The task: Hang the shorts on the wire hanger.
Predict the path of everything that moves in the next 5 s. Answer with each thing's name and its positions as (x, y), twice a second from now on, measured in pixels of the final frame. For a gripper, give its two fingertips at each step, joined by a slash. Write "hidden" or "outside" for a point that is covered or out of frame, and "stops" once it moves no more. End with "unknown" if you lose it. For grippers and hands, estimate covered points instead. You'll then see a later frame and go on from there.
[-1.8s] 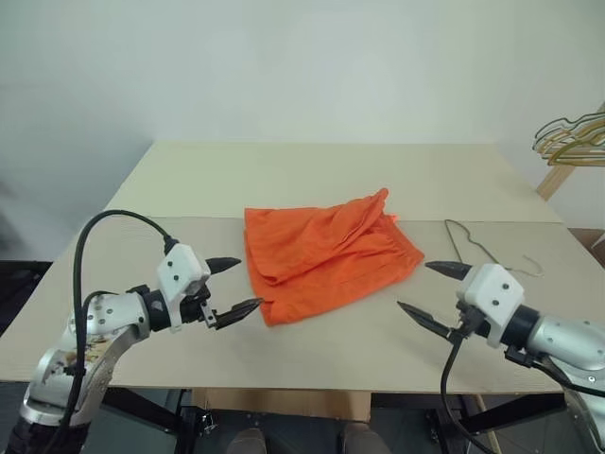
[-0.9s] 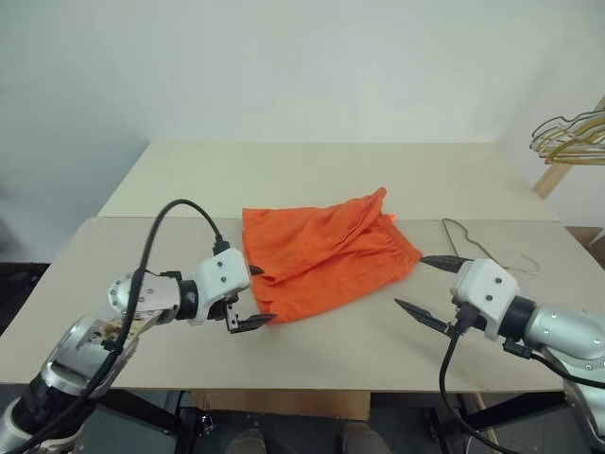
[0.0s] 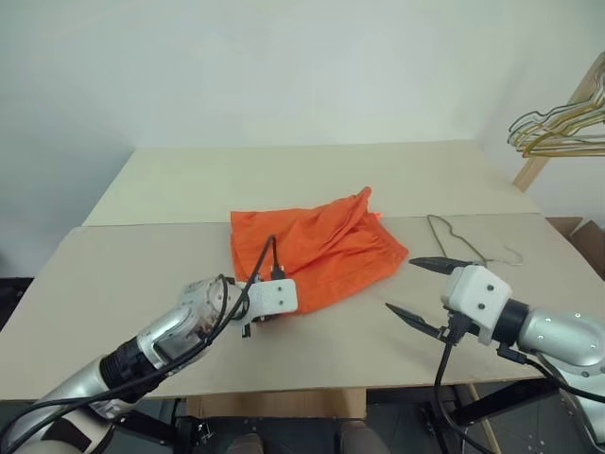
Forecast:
orange shorts: (309, 258) (304, 248) (297, 250) (300, 182) (302, 115) (312, 57) (308, 187) (294, 253) (289, 283) (291, 292) (292, 292)
olive wire hanger: (465, 256) (459, 253) (460, 253) (459, 252) (457, 252) (456, 252) (427, 243) (434, 250) (441, 254) (446, 257) (450, 258)
left gripper: (278, 308)/(279, 314) (253, 280)/(254, 286) (233, 273)/(234, 278) (227, 186)/(229, 191) (221, 98)/(223, 104) (217, 19)/(219, 25) (247, 212)/(247, 218) (241, 324)/(242, 329) (243, 347)/(233, 372) (246, 266)/(244, 303) (279, 218)/(287, 253)
right gripper: (408, 261)/(385, 303) (389, 263)/(379, 303) (371, 257)/(372, 287) (379, 188)/(380, 209) (388, 118)/(387, 131) (395, 62)/(392, 68) (394, 196)/(393, 203) (382, 262)/(385, 270) (397, 287)/(401, 310) (465, 274)/(449, 302) (483, 264)/(460, 292)

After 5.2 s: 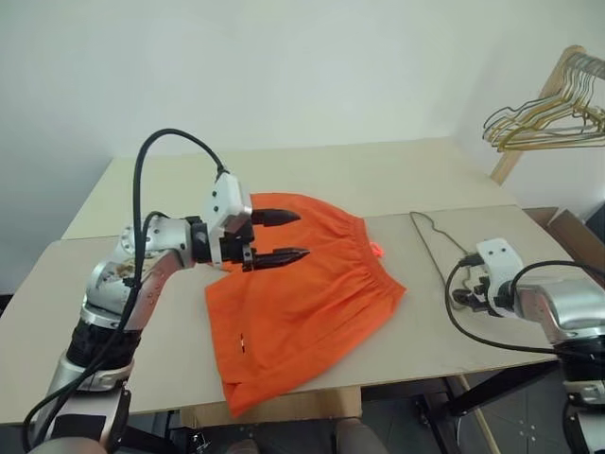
orange shorts: (292, 291) (293, 290) (296, 288) (286, 292) (281, 292) (272, 293) (271, 293) (277, 293) (283, 291) (287, 290) (291, 289)
olive wire hanger: (450, 257) (449, 257) (454, 208) (372, 189) (355, 184) (353, 182) (340, 194) (336, 224) (341, 243) (376, 241) (425, 238)
left gripper: (302, 218)/(310, 252) (303, 222)/(314, 257) (305, 203)/(318, 238) (282, 152)/(302, 189) (298, 215)/(303, 251) (305, 234)/(306, 238) (286, 236)/(287, 240) (279, 248)/(280, 253) (273, 253)/(274, 261) (261, 232)/(265, 257) (251, 218)/(257, 258)
right gripper: (471, 265)/(452, 295) (459, 281)/(456, 286) (470, 268)/(467, 272) (451, 184)/(448, 189) (435, 169)/(432, 175) (436, 167)/(433, 174) (427, 222)/(417, 253) (404, 236)/(398, 272) (392, 253)/(388, 279) (415, 281)/(412, 295) (447, 304)/(444, 307)

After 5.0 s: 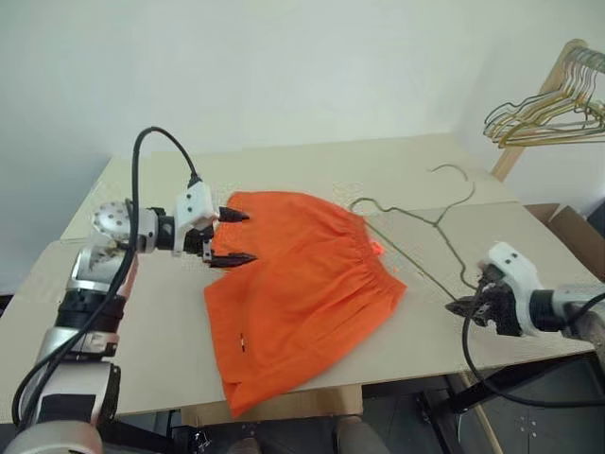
orange shorts: (291, 289) (291, 289) (293, 290) (296, 292) (286, 300) (277, 307) (274, 311) (275, 310) (275, 307) (259, 307) (242, 321)
olive wire hanger: (425, 238) (446, 253) (444, 260) (434, 266) (423, 271) (411, 277) (400, 281) (385, 274) (369, 251) (342, 229) (334, 237)
left gripper: (251, 218)/(257, 258) (270, 233)/(271, 276) (271, 241)/(271, 285) (266, 245)/(267, 289) (266, 247)/(266, 291) (266, 249)/(265, 294) (265, 250)/(264, 295) (264, 249)/(263, 295) (271, 227)/(269, 274) (308, 168)/(297, 219) (297, 209)/(283, 250)
right gripper: (447, 304)/(444, 307) (457, 321)/(455, 325) (455, 325)/(453, 329) (448, 332)/(446, 335) (436, 339)/(434, 342) (425, 346)/(423, 349) (412, 349)/(410, 352) (393, 337)/(391, 341) (389, 314)/(388, 318) (394, 281)/(392, 286) (391, 284)/(389, 289)

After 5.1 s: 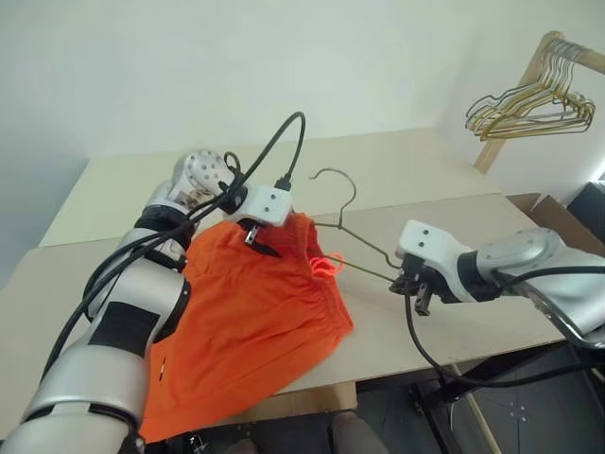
orange shorts: (238, 323) (238, 323) (241, 322) (245, 319) (251, 316) (269, 314) (288, 311) (303, 318) (309, 323) (309, 324) (302, 324)
olive wire hanger: (333, 238) (331, 238) (333, 227) (337, 208) (338, 197) (326, 199) (314, 200) (302, 232) (296, 248) (292, 256) (289, 260)
left gripper: (295, 218)/(281, 256) (288, 231)/(285, 242) (289, 229)/(288, 235) (292, 225)/(291, 231) (292, 223)/(291, 229) (283, 226)/(282, 231) (274, 229)/(273, 234) (262, 247)/(261, 252) (257, 258)/(256, 262) (253, 263)/(252, 268) (248, 267)/(247, 272)
right gripper: (390, 285)/(389, 289) (390, 281)/(389, 285) (387, 288)/(379, 295) (380, 304)/(362, 316) (374, 312)/(353, 322) (376, 299)/(365, 307) (378, 287)/(377, 292) (391, 282)/(392, 287) (397, 285)/(398, 289) (396, 282)/(395, 290) (395, 271)/(389, 289)

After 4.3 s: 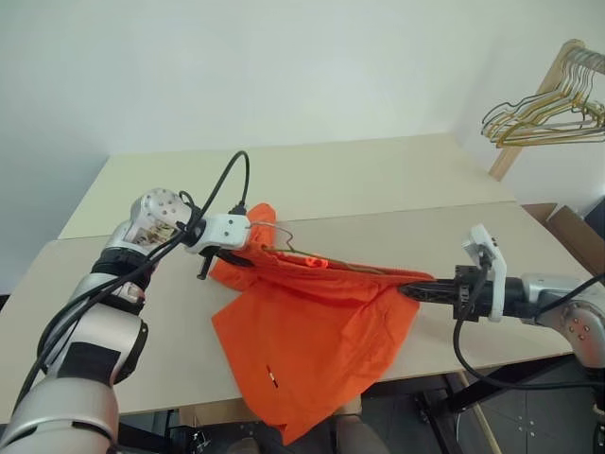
orange shorts: (312, 324) (305, 324) (297, 324) (293, 323) (299, 322) (301, 319) (302, 318) (354, 307) (438, 292) (525, 276) (548, 296)
olive wire hanger: (293, 254) (290, 258) (287, 263) (286, 263) (294, 260) (297, 260) (303, 249) (382, 237) (504, 224) hidden hidden
left gripper: (255, 262)/(254, 267) (250, 266)/(249, 270) (244, 269)/(243, 274) (243, 267)/(242, 271) (251, 263)/(250, 268) (254, 263)/(253, 267) (257, 266)/(256, 271) (280, 224)/(284, 249) (306, 179)/(319, 212) (328, 146)/(348, 184) (328, 149)/(347, 190)
right gripper: (397, 287)/(398, 290) (395, 276)/(392, 289) (394, 265)/(385, 288) (387, 242)/(374, 277) (364, 267)/(357, 298) (352, 278)/(348, 290) (351, 282)/(348, 287) (411, 271)/(410, 276) (510, 247)/(508, 252) outside outside

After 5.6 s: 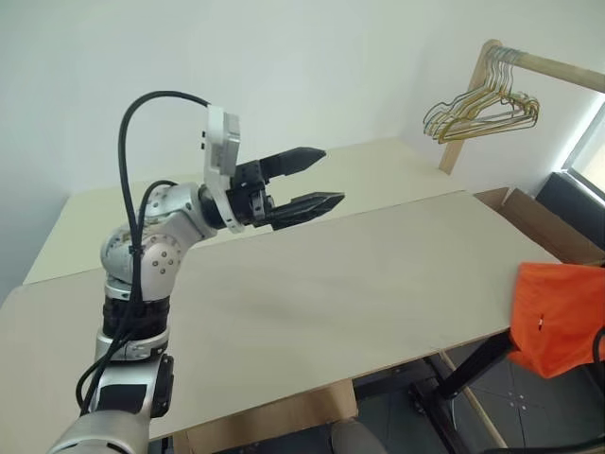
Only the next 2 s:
orange shorts: (575, 316) (573, 343) (569, 376) hidden (548, 426)
left gripper: (326, 152)/(345, 195) (310, 153)/(333, 193) (296, 154)/(323, 191) (284, 151)/(315, 184) (252, 219)/(275, 253)

